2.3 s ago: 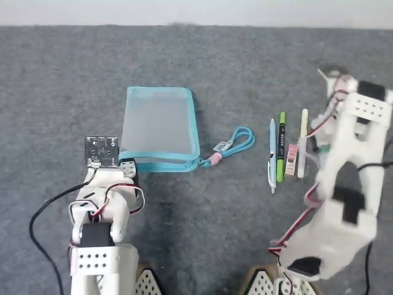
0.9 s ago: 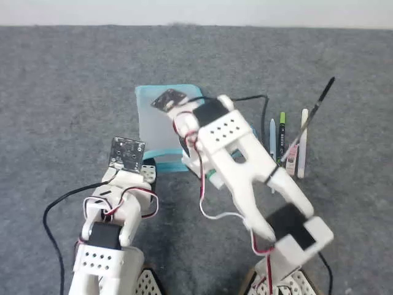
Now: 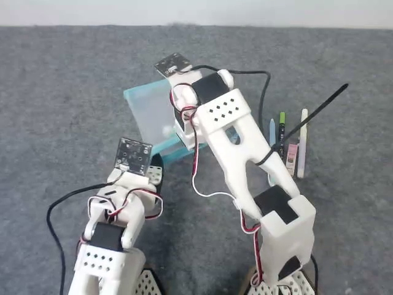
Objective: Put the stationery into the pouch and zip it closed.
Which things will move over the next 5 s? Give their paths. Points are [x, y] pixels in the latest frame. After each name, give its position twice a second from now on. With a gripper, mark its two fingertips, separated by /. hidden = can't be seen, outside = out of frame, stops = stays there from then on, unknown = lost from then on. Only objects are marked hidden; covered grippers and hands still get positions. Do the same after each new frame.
green and white glue stick: [182, 130] [175, 108] [179, 103] [179, 103] [179, 103] [179, 103] [179, 103] [179, 103] [179, 103] [179, 103] [175, 102]
cream and lilac pen: [303, 143] hidden hidden hidden hidden [303, 143] [300, 147] [284, 137] [245, 154] [208, 181] [204, 156]
left gripper: [150, 151]/[154, 157] [136, 149]/[140, 155] stops
right gripper: [182, 131]/[198, 121] [225, 127]/[241, 121] [295, 147]/[311, 143] [295, 149]/[310, 145] [295, 150]/[310, 147] [297, 152]/[308, 149] [297, 150]/[305, 148] [281, 141]/[289, 138] [248, 162]/[254, 156] [214, 189]/[218, 182] [204, 161]/[209, 154]

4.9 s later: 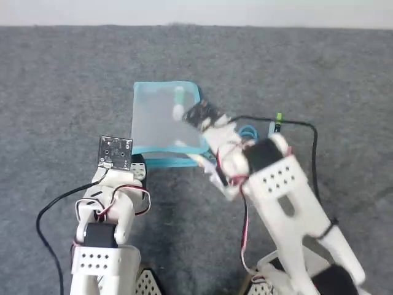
translucent blue-edged zipper pouch: [170, 124] [160, 116] [165, 118] [166, 119] [164, 119] [161, 119] [158, 118] [159, 121] [162, 126] stops
green and white glue stick: [179, 103] [160, 96] [167, 96] [168, 98] [168, 98] [166, 97] [164, 97] [168, 100] [173, 104] stops
cream and lilac pen: [205, 163] [202, 128] [201, 133] [198, 139] [196, 137] [192, 131] [189, 124] [187, 126] [186, 129] stops
left gripper: [133, 150]/[137, 156] [139, 147]/[143, 154] [142, 147]/[146, 153] [141, 147]/[145, 154] [140, 147]/[143, 154] [138, 147]/[141, 153] [136, 147]/[139, 153] [132, 150]/[136, 156] [128, 153]/[132, 159] stops
right gripper: [204, 167]/[209, 161] [204, 134]/[209, 128] [196, 126]/[208, 118] [206, 138]/[218, 130] [215, 154]/[225, 146] [204, 144]/[214, 136] [193, 134]/[203, 127] [226, 144]/[238, 138] [270, 158]/[285, 155] [279, 159]/[293, 157] [279, 157]/[291, 157]

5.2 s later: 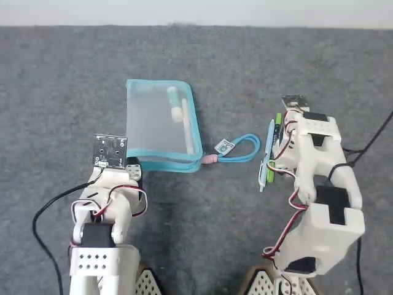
translucent blue-edged zipper pouch: [163, 126] [162, 125] [165, 124] [171, 124] [172, 122] [170, 121] [167, 121] stops
green and white glue stick: [174, 104] [174, 104] [176, 102] [182, 102] hidden hidden [176, 99] stops
cream and lilac pen: [187, 129] [187, 128] [191, 127] [196, 126] hidden hidden hidden [185, 122] stops
small pink eraser: hidden hidden [206, 168] hidden hidden hidden [164, 104] [162, 98] stops
left gripper: [128, 152]/[132, 159] [128, 151]/[132, 157] [135, 152]/[139, 158] [144, 152]/[148, 158] [149, 151]/[153, 157] [148, 151]/[152, 157] [142, 151]/[146, 157] [130, 151]/[133, 157] [131, 151]/[134, 157] stops
right gripper: [279, 157]/[290, 157] [287, 146]/[298, 145] [214, 167]/[222, 159] [191, 162]/[199, 154] [181, 142]/[192, 134] [184, 134]/[196, 126] [208, 136]/[221, 129] [260, 147]/[274, 143] [270, 152]/[283, 149] [270, 156]/[282, 153] [271, 159]/[282, 156]

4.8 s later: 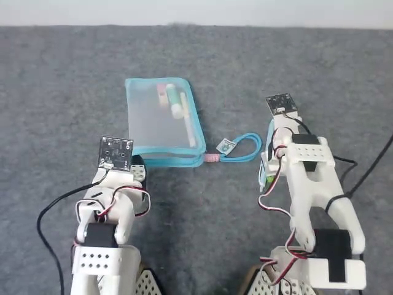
green and black marker: [274, 147] [274, 148] [275, 148] [276, 149] [242, 155] [209, 162] [189, 150] [188, 127] hidden hidden [172, 135]
right gripper: [270, 159]/[282, 155] [271, 159]/[282, 156] [272, 159]/[281, 157] [273, 159]/[281, 157] [241, 163]/[247, 160] [209, 168]/[214, 163] [188, 154]/[193, 148] [171, 133]/[179, 126] [170, 142]/[180, 135] [219, 151]/[231, 146] [258, 160]/[271, 157]

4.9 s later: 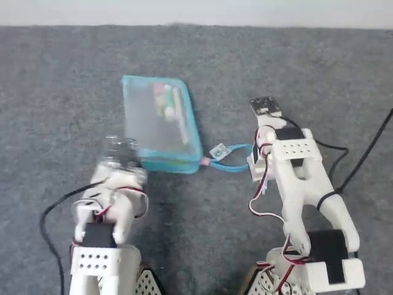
translucent blue-edged zipper pouch: [161, 124] [160, 125] [160, 125] [161, 125] [163, 124] [164, 124] [164, 124] [156, 120] stops
green and white glue stick: [169, 103] [171, 103] [171, 103] [172, 103] [173, 102] [174, 101] [174, 101] hidden [157, 98] stops
cream and lilac pen: [181, 117] [182, 117] [182, 117] [183, 116] [184, 115] [185, 115] [185, 115] hidden [172, 108] stops
small pink eraser: [160, 96] [160, 97] [160, 97] [161, 96] [162, 95] [163, 95] [163, 95] [150, 94] [146, 93] stops
light blue pen: [265, 157] hidden hidden hidden hidden [209, 183] [190, 166] hidden [176, 141] stops
right gripper: [259, 158]/[271, 155] [258, 168]/[270, 165] [260, 167]/[268, 165] [241, 176]/[248, 173] [222, 186]/[228, 180] [204, 185]/[209, 179] [187, 169]/[193, 163] [172, 147]/[179, 141] [191, 143]/[201, 136] [202, 151]/[213, 144] [190, 161]/[201, 152]

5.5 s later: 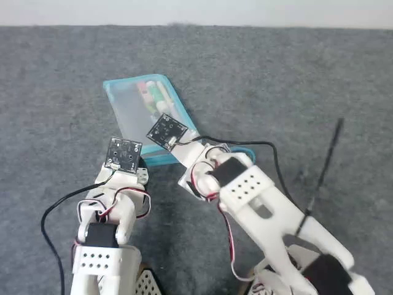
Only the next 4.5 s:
green and black marker: [172, 128] [172, 128] [173, 128] [173, 128] [173, 128] [179, 133] [204, 156] [212, 176] stops
light blue pen: [176, 141] [182, 146] [189, 151] [194, 155] [194, 155] [207, 156] [267, 161] [301, 168] [308, 170] [308, 170]
right gripper: [179, 170]/[190, 161] [202, 174]/[213, 164] [224, 177]/[236, 167] [231, 176]/[243, 167] [189, 163]/[199, 155] [204, 161]/[211, 156] [259, 159]/[266, 153] [295, 171]/[305, 165] [300, 151]/[315, 149] [222, 158]/[237, 154]

